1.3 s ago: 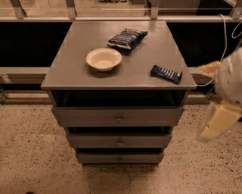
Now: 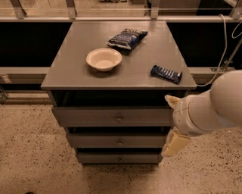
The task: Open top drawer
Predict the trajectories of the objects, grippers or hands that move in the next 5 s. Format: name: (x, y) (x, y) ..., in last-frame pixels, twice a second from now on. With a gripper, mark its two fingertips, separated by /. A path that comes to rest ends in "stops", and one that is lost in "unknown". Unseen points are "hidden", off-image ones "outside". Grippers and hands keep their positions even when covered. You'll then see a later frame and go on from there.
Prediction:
white gripper with tan fingers: (166, 97)/(163, 155) (166, 93)/(162, 150) (162, 95)/(161, 150) (156, 99)/(160, 151) (150, 104)/(159, 152) (149, 102)/(155, 147) (147, 99)/(152, 140) (146, 99)/(149, 134) (145, 101)/(147, 131) (146, 103)/(148, 135) (147, 109)/(150, 144)

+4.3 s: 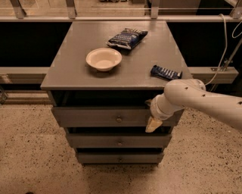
gray top drawer: (118, 109) (118, 111) (118, 113) (118, 116) (118, 117) (118, 117) (118, 117) (118, 117) (118, 117) (118, 121) (118, 125)
white gripper with tan fingers: (146, 102)/(147, 131) (147, 107)/(149, 141) (147, 113)/(151, 149) (149, 119)/(155, 157) (153, 123)/(159, 161) (151, 117)/(158, 155) (148, 110)/(154, 145) (145, 113)/(151, 146) (144, 118)/(150, 152) (147, 127)/(155, 160) (150, 135)/(160, 167)

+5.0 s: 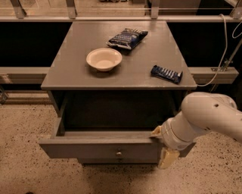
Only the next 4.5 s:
gray top drawer: (118, 125) (118, 125) (118, 125) (118, 125) (118, 125) (118, 126) (118, 127) (117, 132) (117, 133) (117, 135)
white gripper with tan fingers: (150, 135)/(160, 167) (152, 126)/(162, 162) (151, 118)/(157, 144) (148, 116)/(151, 128) (144, 121)/(145, 124) (143, 131)/(144, 133) (141, 140)/(143, 142) (148, 146)/(150, 149) (151, 149)/(154, 152) (155, 147)/(157, 152)

